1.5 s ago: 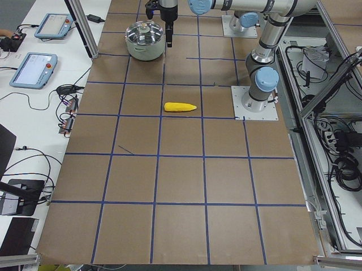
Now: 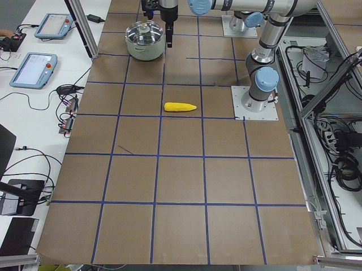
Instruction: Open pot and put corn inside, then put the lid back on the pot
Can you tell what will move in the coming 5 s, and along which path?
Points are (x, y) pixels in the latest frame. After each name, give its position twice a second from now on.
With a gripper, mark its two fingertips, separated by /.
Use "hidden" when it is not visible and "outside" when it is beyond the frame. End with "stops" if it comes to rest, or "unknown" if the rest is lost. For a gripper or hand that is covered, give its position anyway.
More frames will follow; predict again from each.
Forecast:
glass pot lid: (144, 33) (144, 33) (144, 33) (144, 32) (144, 32) hidden hidden hidden hidden (169, 0) (169, 0)
robot's left gripper: (170, 48)/(170, 36) (170, 48)/(170, 36) (170, 48)/(170, 36) (170, 48)/(170, 36) (170, 48)/(170, 36) (171, 48)/(172, 36) (172, 66)/(174, 54) (173, 92)/(174, 80) (173, 108)/(175, 95) (173, 112)/(174, 100) (173, 110)/(174, 104)
robot's right gripper: (147, 16)/(148, 8) (142, 29)/(142, 21) (144, 32)/(145, 24) (144, 32)/(144, 26) (144, 28)/(144, 24) (151, 7)/(151, 3) outside outside stops

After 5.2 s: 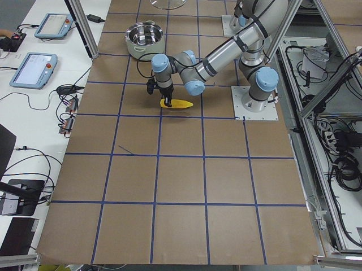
glass pot lid: (169, 0) (168, 0) hidden hidden hidden hidden hidden hidden hidden (144, 32) (144, 33)
yellow corn cob: (176, 104) (164, 83) (155, 66) (148, 51) (142, 37) (142, 35) (144, 38) stops
robot's left gripper: (171, 108)/(171, 103) (159, 89)/(160, 84) (146, 60)/(147, 55) (134, 37)/(135, 33) (133, 33)/(133, 30) (136, 37)/(138, 30) (132, 38)/(135, 28) (142, 45)/(144, 34) (166, 46)/(167, 34) (171, 48)/(173, 36) (170, 48)/(171, 37)
robot's right gripper: outside outside outside outside outside outside outside outside (145, 19)/(144, 15) (144, 30)/(143, 26) (144, 31)/(142, 27)

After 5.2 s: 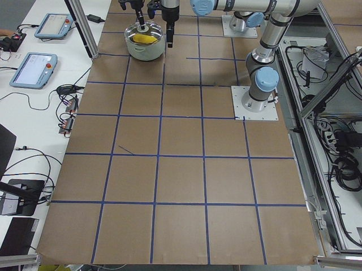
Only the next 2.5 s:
robot's right gripper: (144, 30)/(142, 27) (144, 31)/(143, 27) (144, 30)/(143, 26) (144, 30)/(143, 26) (143, 29)/(141, 23) (142, 23)/(140, 15)

